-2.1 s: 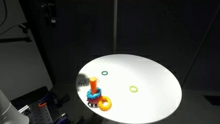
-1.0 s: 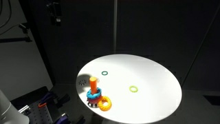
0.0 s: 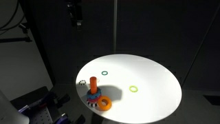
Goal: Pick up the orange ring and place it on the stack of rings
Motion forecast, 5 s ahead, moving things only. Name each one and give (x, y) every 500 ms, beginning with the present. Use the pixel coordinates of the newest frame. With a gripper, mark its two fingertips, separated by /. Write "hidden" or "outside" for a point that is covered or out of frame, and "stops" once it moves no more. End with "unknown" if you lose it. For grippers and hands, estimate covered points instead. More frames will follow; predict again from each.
robot gripper: (74, 26)/(79, 30) (78, 28)/(85, 32) (82, 31)/(90, 34) (87, 36)/(96, 40) (94, 47)/(104, 53) (101, 58)/(111, 66) (105, 72)/(115, 81) (106, 82)/(116, 91) (107, 85)/(116, 95) (107, 93)/(115, 102) (107, 104)/(115, 114)

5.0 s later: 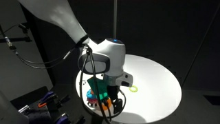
orange ring: (105, 103) (105, 103) (105, 104) (104, 105) (103, 108) (104, 109) (106, 103) (108, 92) (104, 86) (98, 81) (92, 75)
robot gripper: (107, 104)/(115, 114) (105, 105)/(113, 114) (103, 107)/(110, 115) (102, 109)/(109, 117) (104, 112)/(107, 116) (105, 111)/(107, 114) (108, 105)/(110, 108) (111, 93)/(113, 96) (107, 87)/(109, 89) (101, 81)/(104, 84) (95, 75)/(98, 79)

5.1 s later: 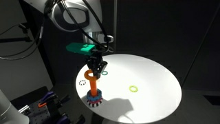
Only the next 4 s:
orange ring: (91, 75) (91, 76) (90, 78) (91, 79) (92, 79) (92, 80) (92, 84) (92, 88) (92, 91)
robot gripper: (94, 75)/(97, 78) (94, 76)/(97, 79) (94, 77)/(97, 80) (94, 78)/(98, 81) (95, 78)/(98, 81) (95, 78)/(99, 81) (93, 77)/(100, 80) (90, 77)/(101, 79) (89, 76)/(102, 79)

